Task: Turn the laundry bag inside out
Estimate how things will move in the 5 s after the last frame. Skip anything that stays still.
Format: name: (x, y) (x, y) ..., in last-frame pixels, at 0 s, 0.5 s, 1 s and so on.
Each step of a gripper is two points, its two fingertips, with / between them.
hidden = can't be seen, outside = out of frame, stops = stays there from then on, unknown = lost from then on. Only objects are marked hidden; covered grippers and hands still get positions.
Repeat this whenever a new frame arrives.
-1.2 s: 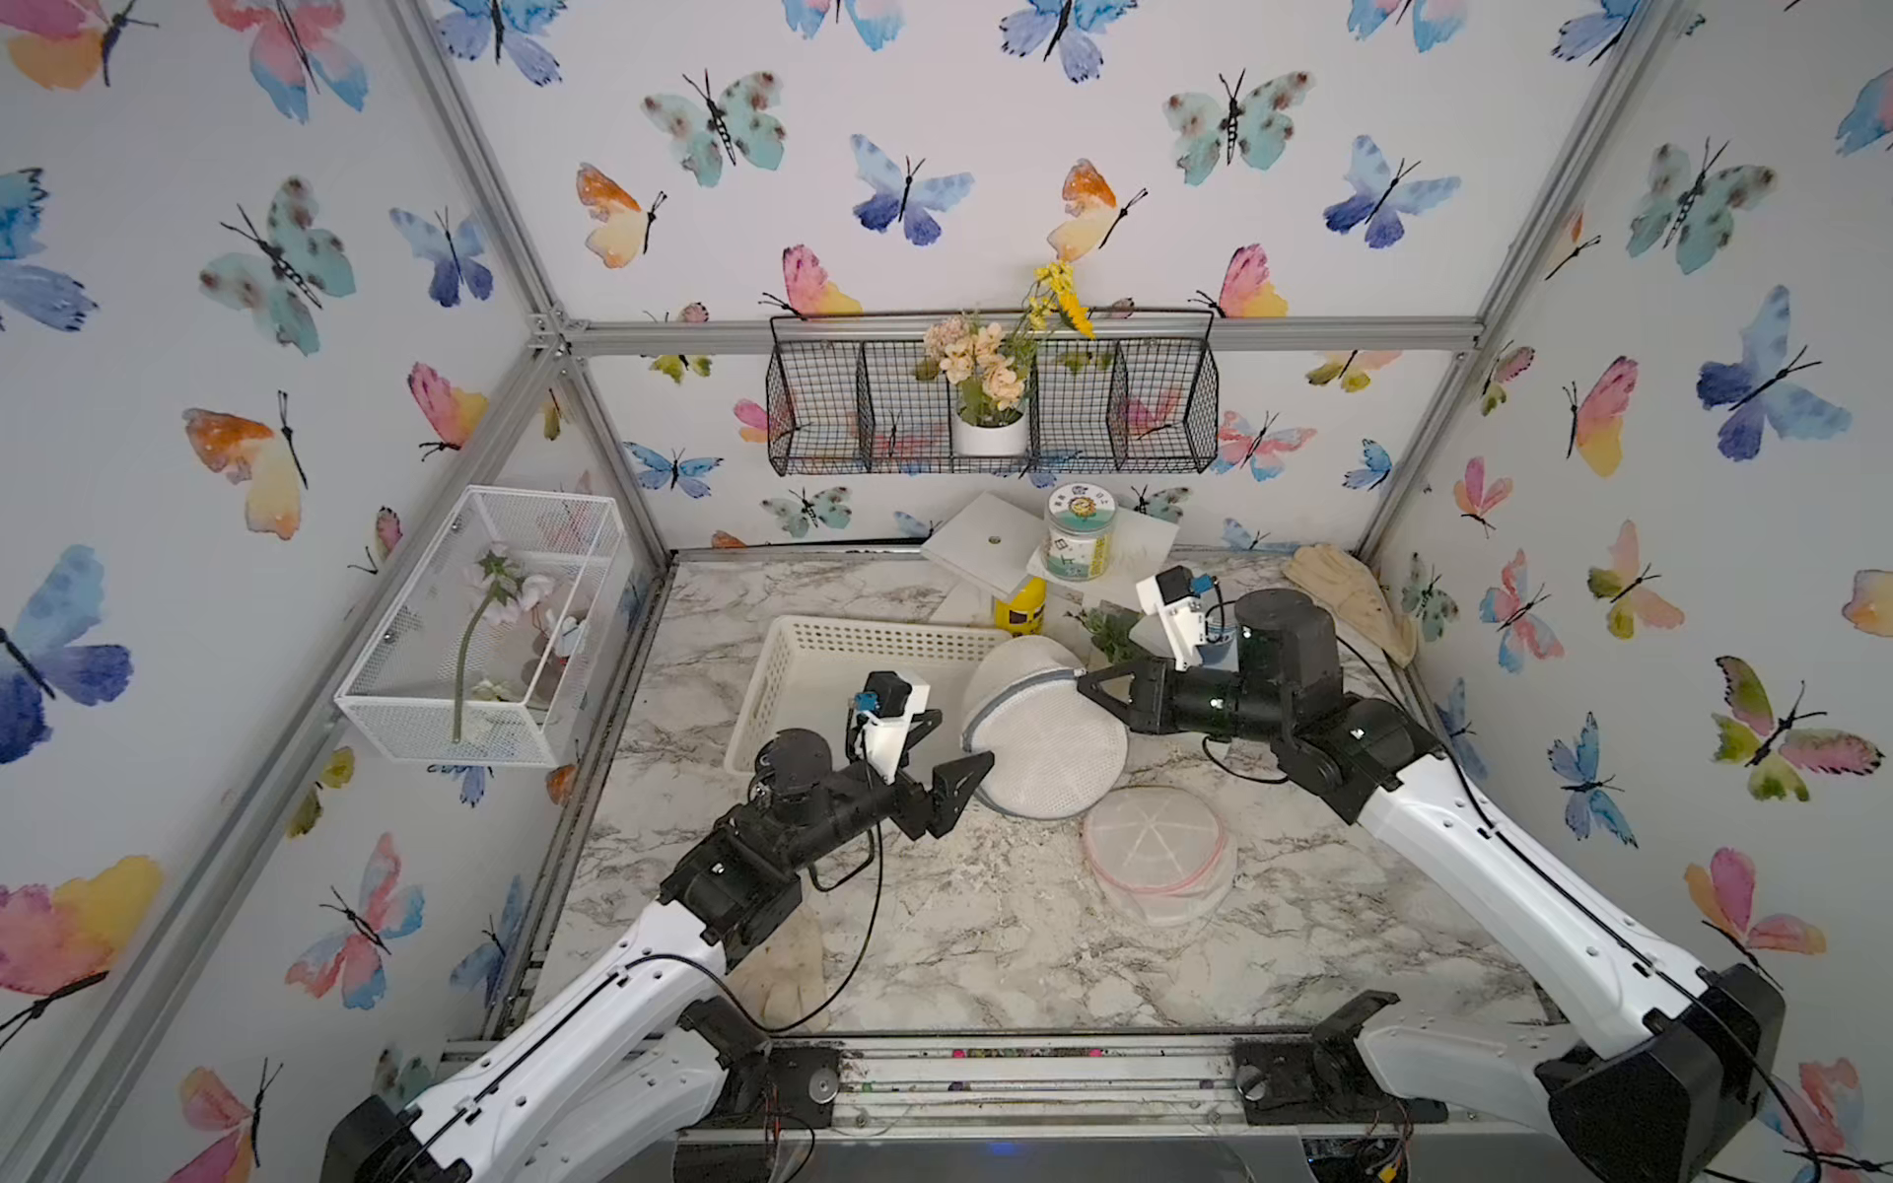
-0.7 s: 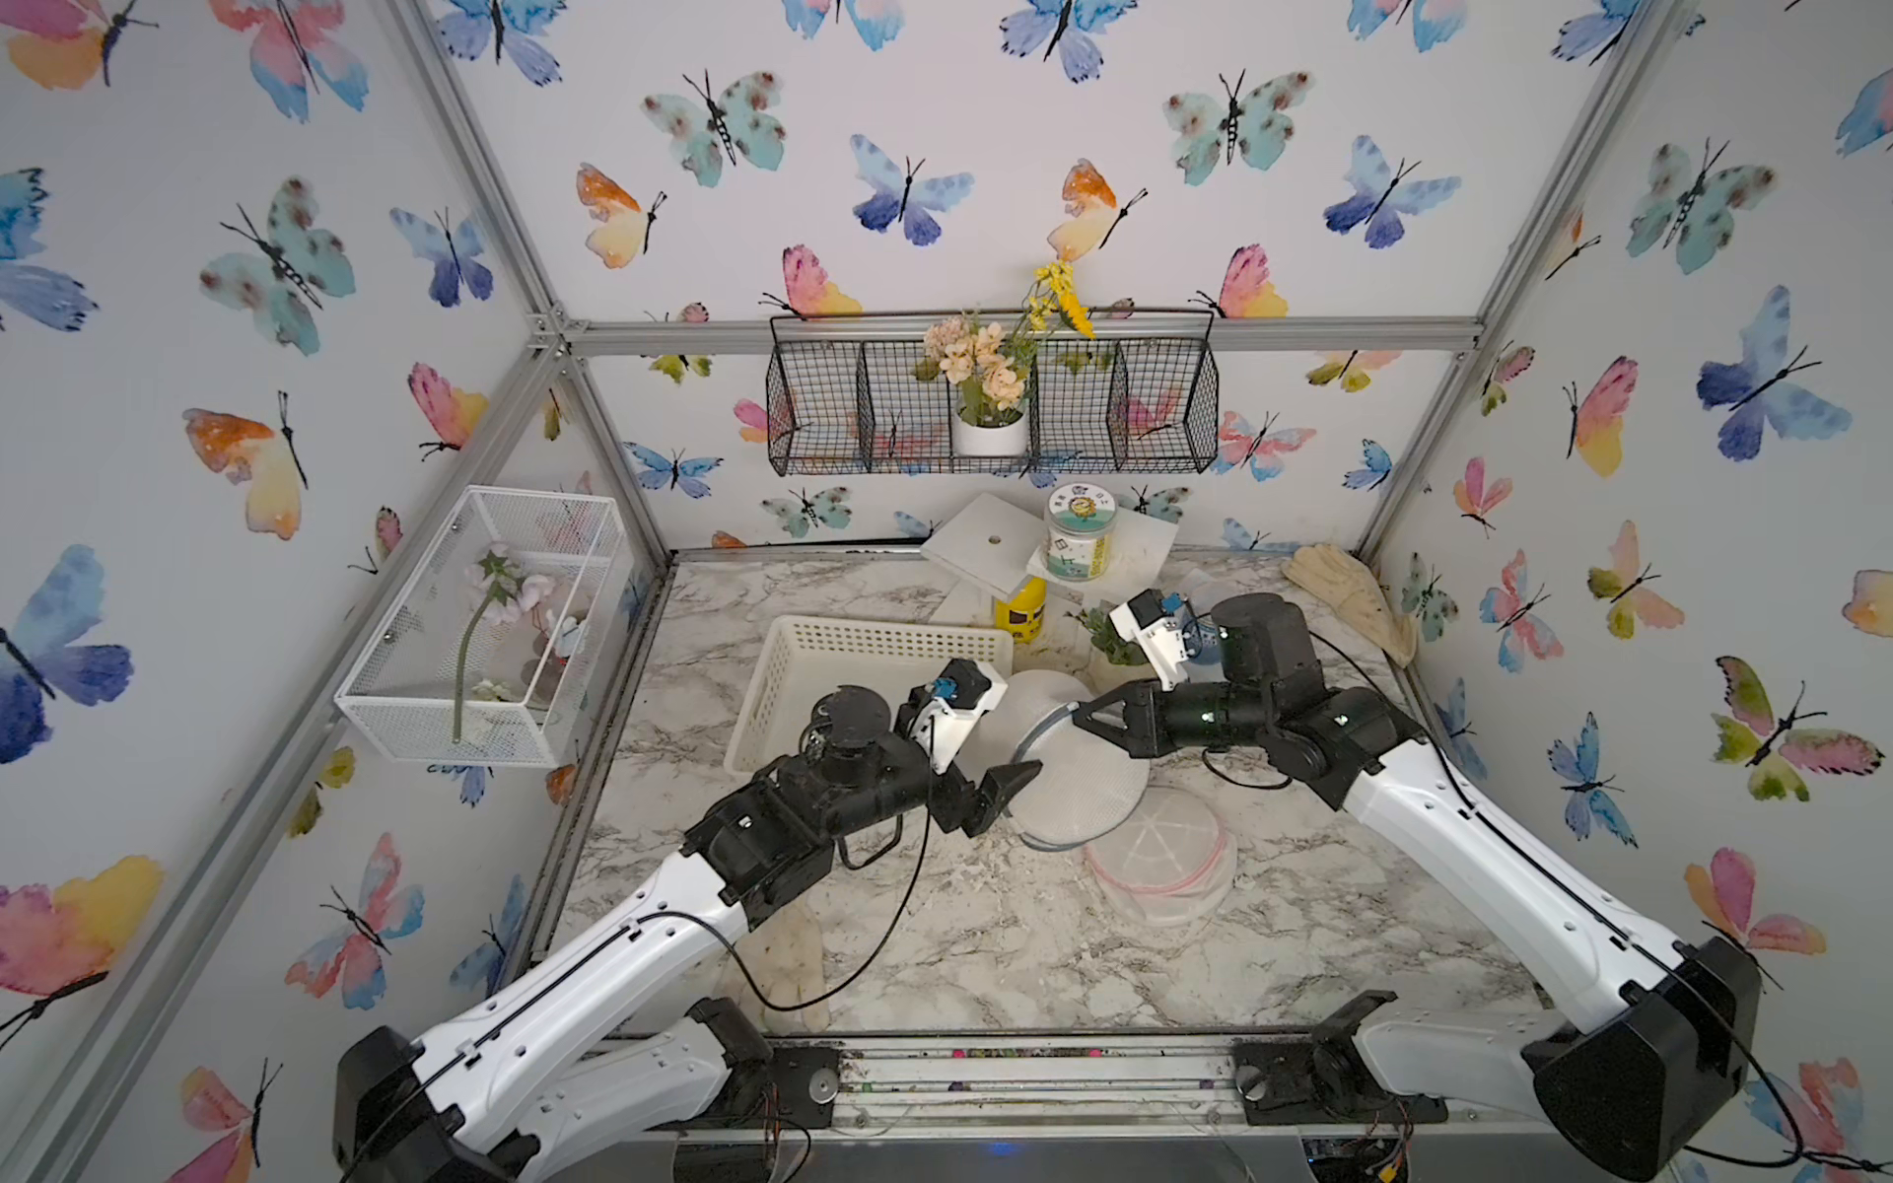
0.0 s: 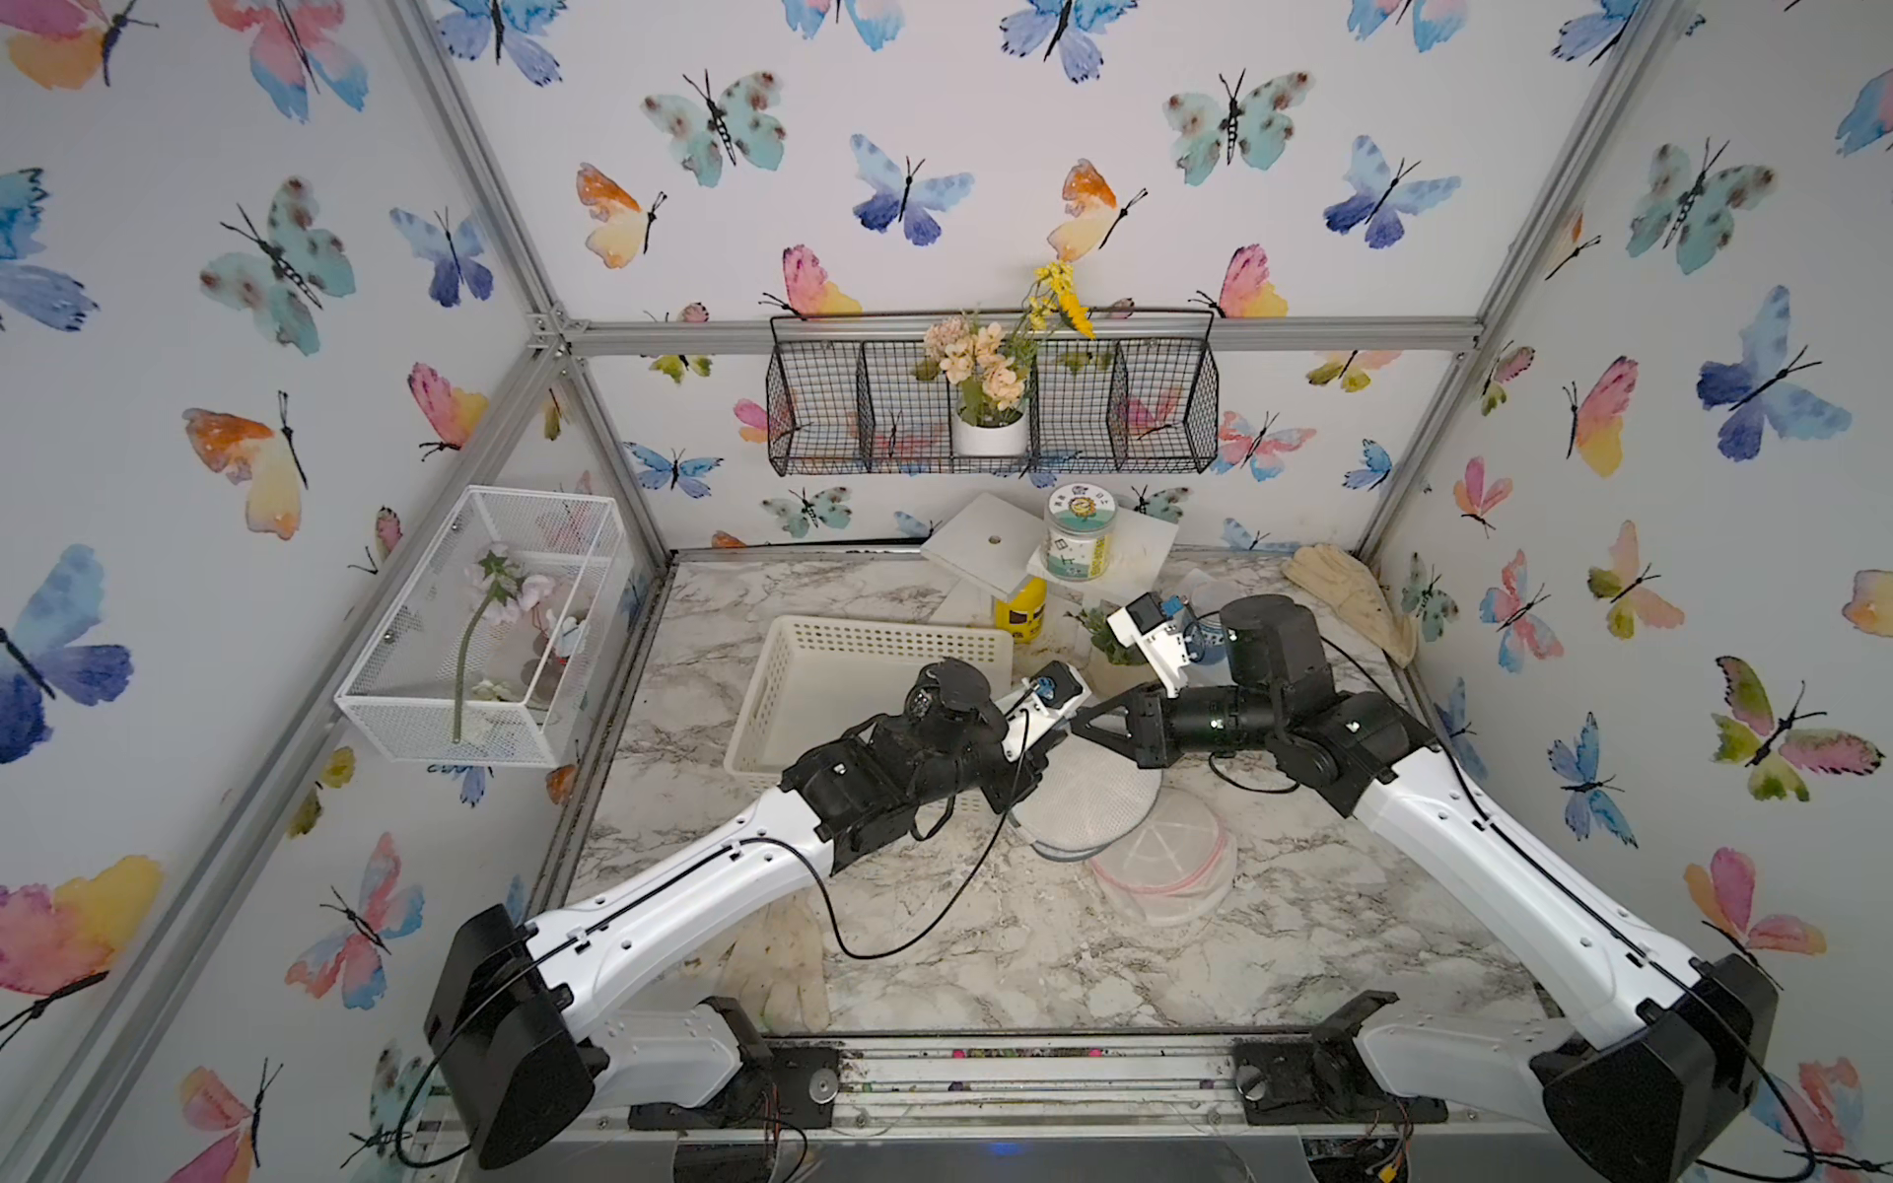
white mesh laundry bag with gray-blue trim: (1077, 775) (1050, 731) (1085, 751) (1090, 717) (1096, 733) (1088, 712) (1129, 725) (1139, 755) (1085, 819) (1065, 775) (1044, 778)
robot's left gripper: (1057, 725)/(1065, 738) (1039, 719)/(1041, 722) (982, 691)/(1036, 732) (1021, 665)/(1074, 723) (1063, 713)/(1076, 733) (1062, 727)/(1064, 729) (1017, 725)/(1045, 750) (1057, 730)/(1097, 787) (1067, 758)/(1086, 795) (1075, 781)/(1076, 785) (1040, 780)/(1042, 783)
robot's right gripper: (1072, 723)/(1072, 723) (1115, 690)/(1115, 690) (1121, 693)/(1121, 693) (1106, 699)/(1106, 699) (1098, 710)/(1098, 710) (1126, 687)/(1126, 687) (1134, 708)/(1134, 708) (1112, 741)/(1112, 740) (1106, 780)/(1106, 780) (1121, 752)/(1121, 752) (1113, 750)/(1115, 749)

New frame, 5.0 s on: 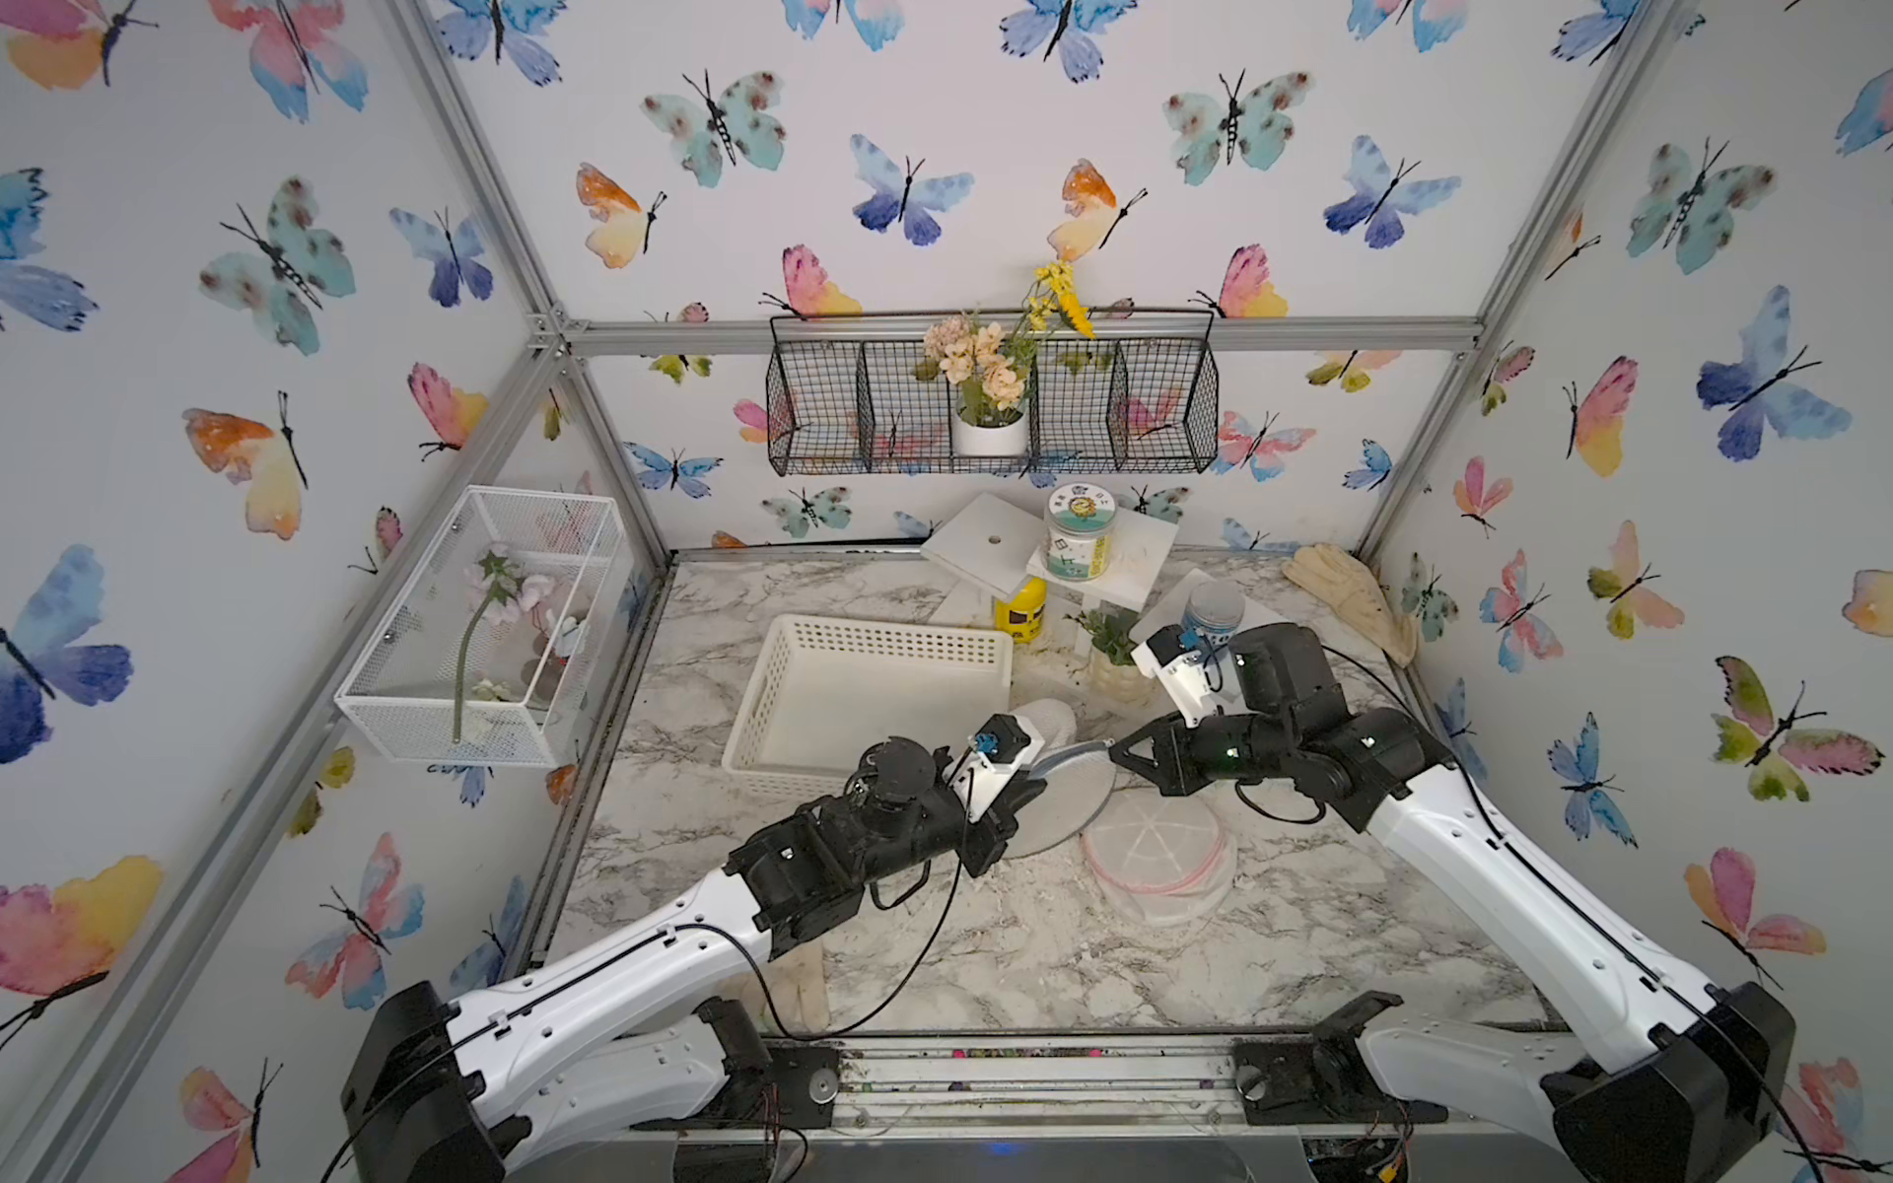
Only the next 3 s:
white mesh laundry bag with gray-blue trim: (1044, 778) (1031, 814) (1002, 877) (978, 870) stops
robot's left gripper: (1040, 780)/(1042, 783) (1042, 811)/(1044, 813) (957, 846)/(982, 843) (825, 773)/(895, 755) (715, 766)/(797, 752) (747, 742)/(824, 745) (735, 732)/(810, 730)
robot's right gripper: (1113, 750)/(1115, 749) (1130, 740)/(1193, 724) (1161, 754)/(1233, 749) (1200, 731)/(1280, 738) (1244, 751)/(1321, 762) (1244, 722)/(1317, 729) (1242, 713)/(1315, 719)

